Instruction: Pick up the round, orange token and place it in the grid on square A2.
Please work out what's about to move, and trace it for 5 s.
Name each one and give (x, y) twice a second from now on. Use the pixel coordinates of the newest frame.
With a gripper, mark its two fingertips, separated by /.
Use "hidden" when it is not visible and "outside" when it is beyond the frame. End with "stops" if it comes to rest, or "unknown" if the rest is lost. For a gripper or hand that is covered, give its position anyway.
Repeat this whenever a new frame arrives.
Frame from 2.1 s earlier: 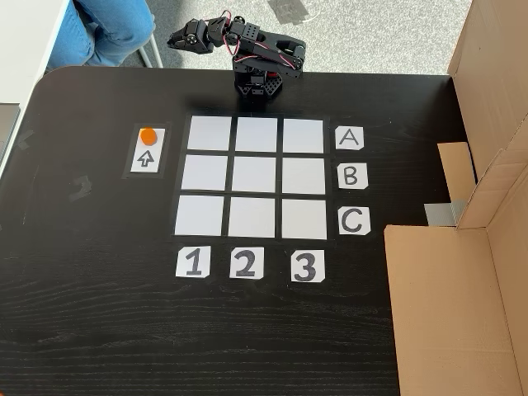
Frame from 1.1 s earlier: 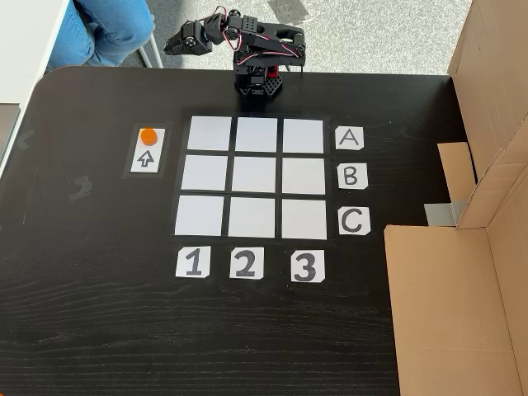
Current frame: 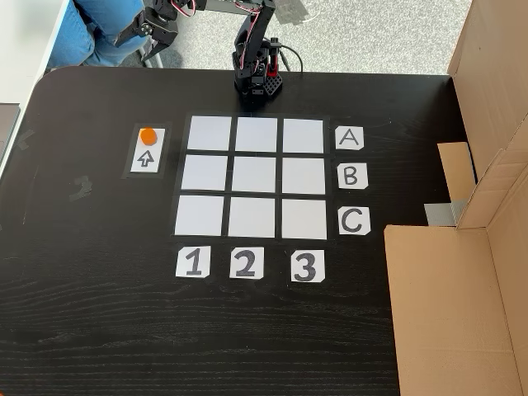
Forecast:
round orange token: (148, 136) (148, 136) (148, 136) (148, 136) (148, 136) (148, 136) (151, 136) (150, 131) (135, 107) (146, 98) (176, 99)
gripper: (140, 61)/(120, 53) (136, 82)/(107, 75) (150, 107)/(118, 105) (158, 121)/(124, 120) (164, 131)/(132, 133) (163, 134)/(131, 136) (163, 138)/(149, 139) (159, 135)/(150, 136) (140, 107)/(130, 108) (147, 98)/(140, 100) (173, 98)/(173, 104)

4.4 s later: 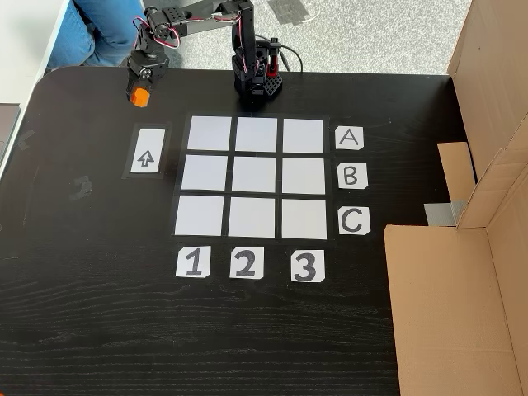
round orange token: (140, 97) (170, 98) (199, 99) (218, 103) (229, 110) (241, 116) (245, 124) stops
gripper: (143, 98)/(135, 100) (167, 98)/(166, 103) (195, 100)/(200, 105) (220, 107)/(228, 111) (233, 113)/(242, 116) (240, 119)/(248, 122) (239, 129)/(248, 132) (240, 131)/(249, 133) (240, 131)/(249, 134) (240, 135)/(249, 137) (242, 130)/(251, 132)

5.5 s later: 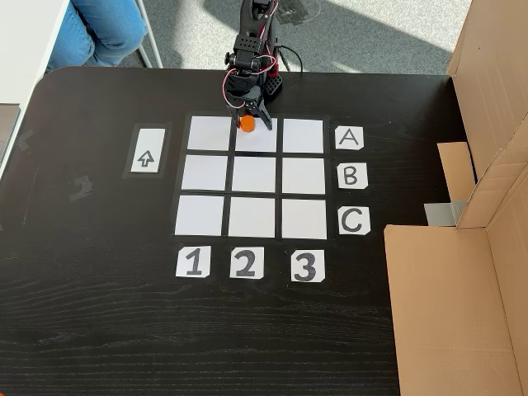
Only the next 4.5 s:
gripper: (241, 127)/(264, 131) (236, 135)/(259, 142) (189, 120)/(203, 127) (136, 45)/(133, 35) outside (158, 22)/(147, 8) (169, 45)/(168, 45) (170, 49)/(170, 49) stops

